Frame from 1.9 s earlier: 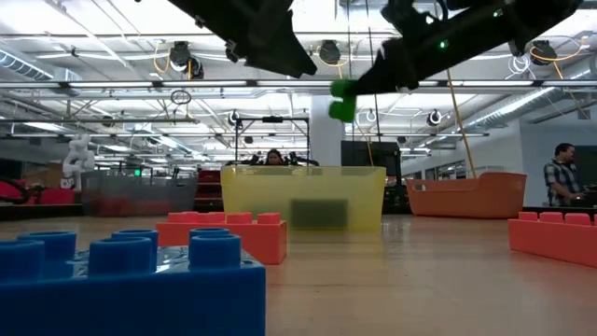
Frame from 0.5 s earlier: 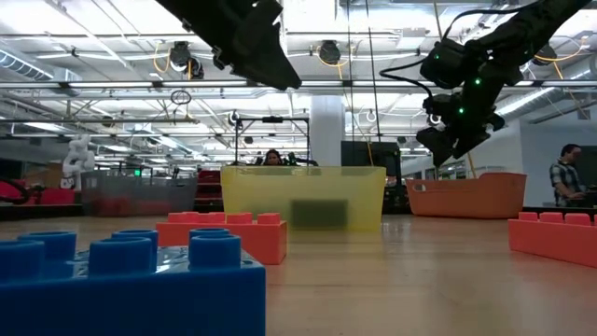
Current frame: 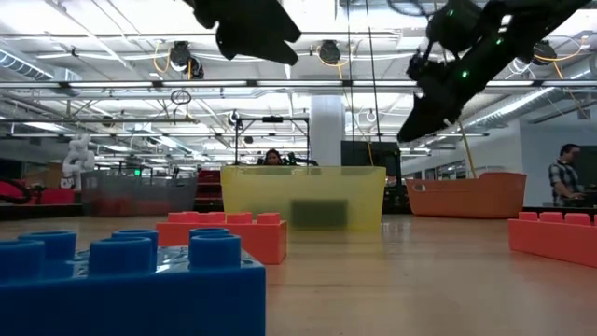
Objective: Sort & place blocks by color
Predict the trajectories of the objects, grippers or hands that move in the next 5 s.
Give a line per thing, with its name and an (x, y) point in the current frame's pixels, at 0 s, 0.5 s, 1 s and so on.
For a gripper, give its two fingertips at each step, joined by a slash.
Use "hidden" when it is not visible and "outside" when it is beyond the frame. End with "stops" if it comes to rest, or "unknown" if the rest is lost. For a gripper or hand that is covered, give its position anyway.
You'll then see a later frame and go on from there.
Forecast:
red block: (222, 239) (222, 239) (222, 239) (217, 218) (204, 165) (192, 112) (168, 111) (149, 137) (145, 192) (145, 204) (145, 204)
robot's left gripper: (296, 60)/(298, 39) (258, 103)/(248, 70) (230, 199)/(212, 185) (226, 246)/(214, 254) (251, 181)/(249, 170) (208, 82)/(215, 77) (159, 113)/(170, 114) (138, 139)/(149, 141) (133, 148)/(151, 153) (162, 138)/(180, 138) (262, 88)/(270, 77)
robot's right gripper: (398, 136)/(405, 138) (404, 102)/(402, 109) (410, 94)/(406, 102) (409, 97)/(405, 101) (407, 95)/(403, 100) (380, 47)/(380, 56) (380, 47)/(380, 56) (384, 58)/(384, 65) (389, 68)/(388, 75) (388, 69)/(388, 76) (426, 112)/(414, 114)

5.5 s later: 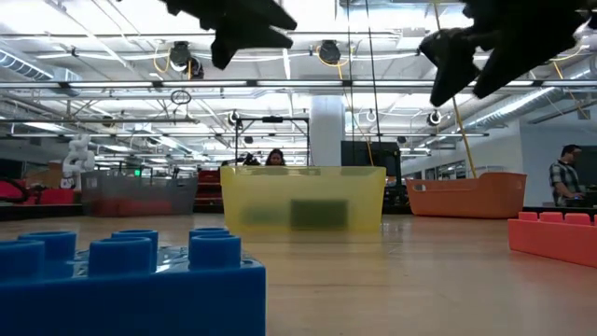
red block: (558, 238) (558, 238) (558, 238) (560, 237) (562, 235) (540, 211) (418, 101) (329, 30) (304, 22) (299, 26) (295, 30)
robot's left gripper: (292, 44)/(296, 29) (282, 50)/(285, 33) (282, 35)/(284, 21) (252, 36)/(250, 22) (232, 34)/(226, 19) (228, 35)/(222, 21) (229, 62)/(221, 55) (245, 7)/outside (264, 28)/(261, 5) (282, 16)/outside (281, 19)/outside
robot's right gripper: (470, 94)/(435, 101) (550, 100)/(480, 117) (532, 122)/(546, 140) (570, 169)/outside (576, 240)/outside outside (449, 134)/(453, 142) (322, 26)/(324, 39) (300, 27)/(302, 32) (299, 41)/(300, 43) (300, 43)/(301, 46)

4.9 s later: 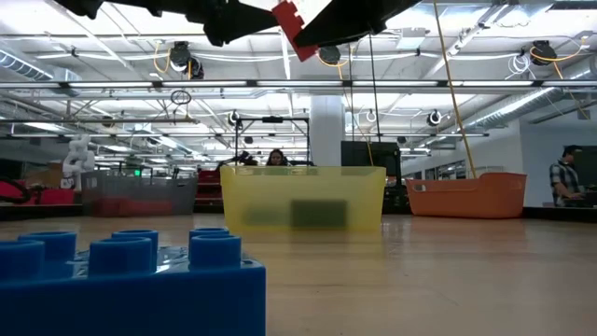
red block: (295, 30) (296, 31) (292, 21) (290, 20) (292, 24) (283, 30) (257, 52) (207, 94) (170, 141) (170, 177) (170, 206)
robot's left gripper: (281, 18)/outside (281, 20)/outside (283, 28)/outside (292, 29)/outside (294, 21)/(297, 5) (291, 23)/(294, 11) (267, 40)/(272, 31) (211, 80)/(220, 78) (172, 136)/(184, 137) (174, 153)/(191, 154) (200, 126)/(219, 117)
robot's right gripper: (300, 43)/(301, 46) (300, 44)/(302, 47) (295, 34)/(296, 39) (293, 34)/(295, 39) (294, 35)/(295, 40) (294, 38)/(297, 46) (308, 63)/(310, 68) (311, 67)/(313, 72) stops

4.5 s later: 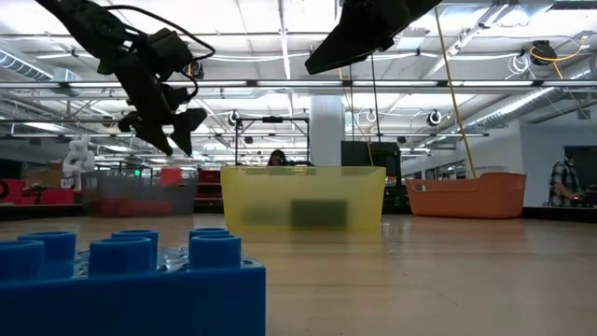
red block: (170, 177) (170, 206) stops
robot's left gripper: (174, 153)/(191, 154) (200, 126)/(219, 117) (203, 91)/(208, 69) (159, 66)/(152, 24) (165, 31)/outside outside (131, 17)/outside outside outside outside outside
robot's right gripper: (310, 67)/(312, 71) (311, 69)/(313, 73) (315, 77)/(317, 78) (317, 72)/(315, 78) (303, 52)/(302, 59) (316, 70)/(312, 73) (338, 86)/(331, 91) (360, 126)/(351, 128) (362, 116)/(353, 119) stops

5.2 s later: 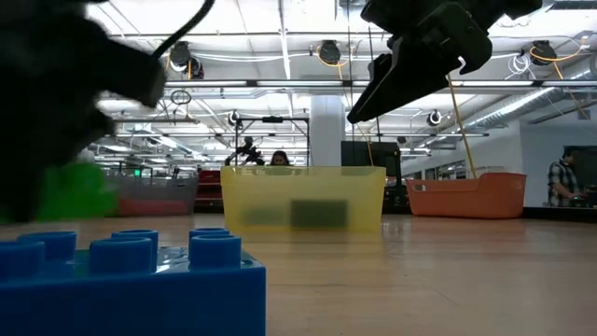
green block: (62, 194) (219, 97) (279, 73) (291, 64) (299, 58) (301, 60) (316, 84) (370, 115) (418, 136) (451, 161) hidden
robot's left gripper: (21, 228)/outside (213, 124)/(211, 116) (280, 97)/(282, 89) (301, 83)/(304, 76) (306, 76)/(309, 70) (310, 70)/(313, 65) (301, 83)/(307, 78) (291, 83)/(297, 79) (288, 65)/(292, 58) (286, 68)/(289, 62) (282, 72)/(286, 67)
robot's right gripper: (362, 116)/(353, 118) (315, 57)/(312, 64) (301, 41)/(302, 51) (297, 48)/(300, 57) (297, 50)/(300, 59) (299, 54)/(301, 58) (312, 85)/(313, 86) (364, 107)/(368, 103) (408, 132)/(414, 126) (441, 157)/(447, 151) (439, 162)/(452, 150)

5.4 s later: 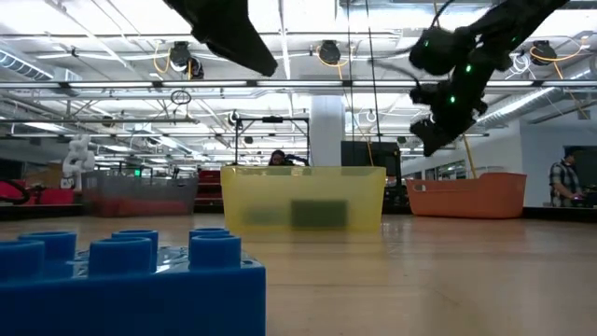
blue block: (129, 289) (129, 289) (129, 289) (129, 289) (129, 289) (129, 289) (129, 289) (128, 289) (126, 289) (152, 260) (223, 189)
robot's left gripper: (273, 74)/(275, 69) (249, 28)/outside outside (221, 10)/outside (87, 137)/(47, 51) (138, 127)/(102, 68) (226, 96)/(208, 46) (163, 103)/outside (95, 262)/outside (113, 316)/outside (191, 264)/(187, 281)
robot's right gripper: (426, 153)/(442, 142) (383, 91)/(388, 100) (402, 71)/(395, 87) (398, 60)/(390, 77) (393, 70)/(390, 84) (391, 65)/(389, 79) (399, 55)/(392, 71) (403, 45)/(394, 63) (407, 37)/(397, 57) stops

